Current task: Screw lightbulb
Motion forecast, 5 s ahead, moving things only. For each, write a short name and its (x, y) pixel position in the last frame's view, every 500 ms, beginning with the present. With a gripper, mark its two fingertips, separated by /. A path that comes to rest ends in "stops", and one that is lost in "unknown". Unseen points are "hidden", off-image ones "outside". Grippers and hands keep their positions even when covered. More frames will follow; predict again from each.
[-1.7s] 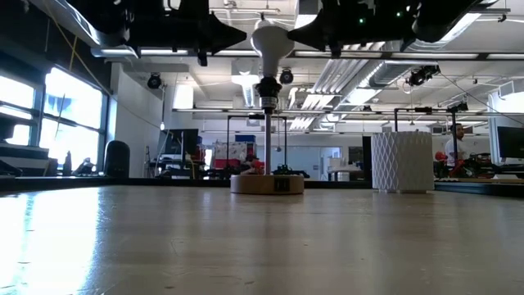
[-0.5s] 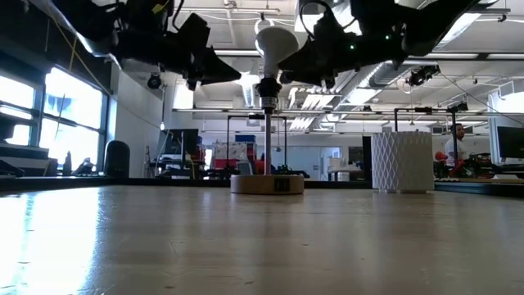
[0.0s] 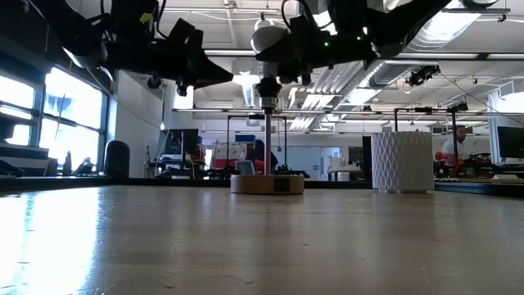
white lightbulb: (271, 48) (268, 46) (265, 44) (280, 32) (270, 40) (270, 43) stops
robot's left gripper: (233, 78)/(233, 78) (238, 84)/(238, 84) (241, 87)/(241, 87) (243, 80)/(243, 80) (243, 79)/(243, 79) (243, 79)/(243, 79) (243, 77)/(243, 77) (243, 78)/(243, 78) (243, 79)/(243, 79) (243, 80)/(243, 80) (232, 57)/(232, 57)
robot's right gripper: (257, 59)/(264, 71) (256, 62)/(259, 66) (255, 59)/(259, 64) (266, 46)/(269, 53) (258, 54)/(261, 61) (256, 65)/(260, 72) (256, 68)/(260, 75) (255, 70)/(260, 77) (258, 62)/(263, 71) (275, 52)/(280, 62) (291, 50)/(297, 56)

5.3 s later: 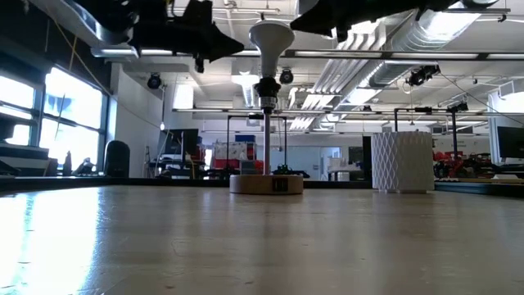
lamp stand with round wooden base: (266, 151) (266, 151) (266, 151) (266, 151) (277, 149) stops
robot's left gripper: (244, 48)/(244, 48) (257, 54)/(257, 54) (248, 53)/(248, 53) (257, 45)/(257, 45) (250, 37)/(250, 37) (249, 37)/(249, 37) (249, 43)/(249, 43) (252, 40)/(252, 40) (257, 42)/(257, 42) stops
robot's right gripper: (291, 27)/(292, 27) (296, 36)/(297, 36) (305, 45)/(305, 45) (290, 36)/(290, 36) (293, 47)/(293, 47) (305, 49)/(305, 49) (291, 49)/(293, 54) (264, 54)/(274, 66) (267, 57)/(272, 63) (277, 47)/(282, 55) (270, 58)/(274, 65)

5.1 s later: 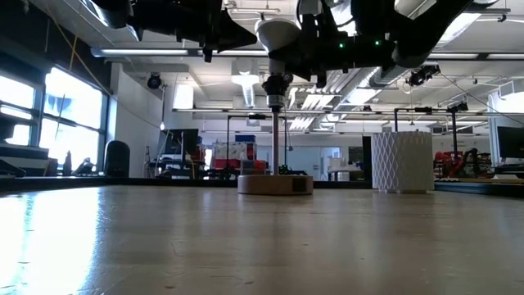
white lightbulb: (278, 43) (281, 45) (285, 45) (282, 43) (270, 41) (267, 45) (269, 46) (282, 42) (280, 38) (273, 43) (272, 43)
robot's left gripper: (257, 40)/(257, 40) (257, 40)/(257, 40) (257, 41)/(257, 41) (257, 41)/(257, 41) (257, 42)/(257, 42) (257, 41)/(257, 41) (256, 49)/(256, 49) (264, 46)/(264, 46) (280, 61)/(280, 61) (262, 40)/(262, 40) (260, 49)/(260, 49)
robot's right gripper: (270, 59)/(274, 67) (269, 63)/(274, 71) (271, 61)/(277, 70) (268, 58)/(273, 65) (263, 59)/(268, 65) (257, 75)/(262, 80) (256, 70)/(262, 75) (273, 58)/(277, 65) (268, 53)/(272, 61) (260, 59)/(264, 66) (259, 67)/(263, 73)

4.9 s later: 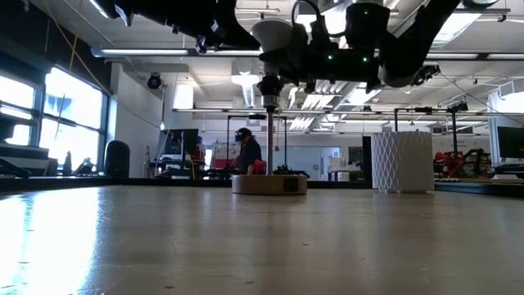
white lightbulb: (273, 43) (270, 43) (271, 44) (272, 44) (271, 45) (269, 46) (268, 46) (266, 45) (265, 44) stops
robot's left gripper: (260, 46)/(260, 46) (262, 53)/(262, 53) outside (281, 29)/(281, 29) (284, 49)/(284, 49) (281, 45)/(281, 45) (277, 47)/(277, 47) (274, 41)/(274, 41) stops
robot's right gripper: (259, 65)/(263, 71) (258, 75)/(263, 80) (259, 76)/(264, 81) (259, 76)/(264, 82) (259, 77)/(264, 83) (258, 76)/(263, 82) (258, 81)/(263, 87) (257, 73)/(262, 81) (250, 61)/(257, 71) (258, 61)/(262, 66) (254, 58)/(258, 64)

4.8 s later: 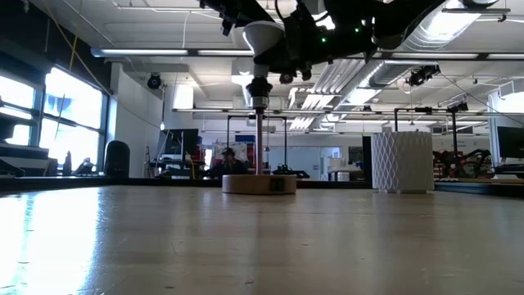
white lightbulb: (263, 45) (260, 43) (258, 42) (258, 41) (259, 39) (257, 27) (263, 37) (261, 46) (260, 48) (255, 49) (251, 50)
robot's left gripper: (274, 40)/(274, 40) (271, 30)/(271, 30) (265, 28)/(265, 28) (268, 24)/(268, 24) (269, 20)/(269, 20) (248, 6)/(250, 4) (234, 22)/(236, 20) (238, 22)/(241, 20) (240, 22)/(243, 20) (239, 24)/(241, 22) (232, 18)/(235, 17)
robot's right gripper: (255, 58)/(259, 64) (254, 58)/(258, 63) (253, 53)/(257, 58) (252, 49)/(258, 57) (252, 49)/(256, 54) (252, 37)/(255, 42) (259, 47)/(262, 54) (255, 59)/(259, 66) (255, 63)/(258, 69) (255, 68)/(259, 75) (260, 61)/(266, 69)

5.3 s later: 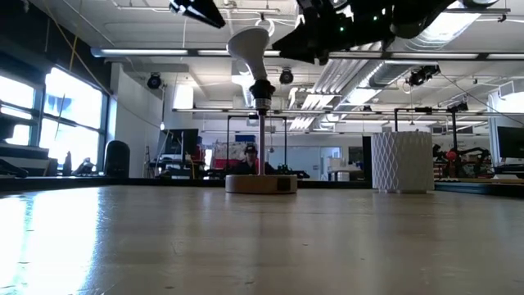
lamp stand with round wooden base: (261, 152) (261, 152) (259, 152) (254, 152) stops
robot's left gripper: (222, 28)/(224, 27) (228, 58)/(231, 58) (231, 54)/(235, 52) (234, 50)/(237, 48) (236, 47)/(239, 46) (230, 55)/(232, 54) (242, 50)/(242, 50) (235, 47)/(235, 47) (232, 56)/(233, 56) (228, 63)/(228, 63) (230, 48)/(230, 48)
robot's right gripper: (273, 47)/(279, 54) (265, 21)/(268, 29) (267, 33)/(271, 40) (274, 38)/(278, 45) (279, 49)/(283, 54) (288, 66)/(295, 70) (282, 55)/(288, 61) (278, 43)/(282, 50) (276, 47)/(281, 54) (276, 59)/(282, 64) (278, 38)/(281, 43)

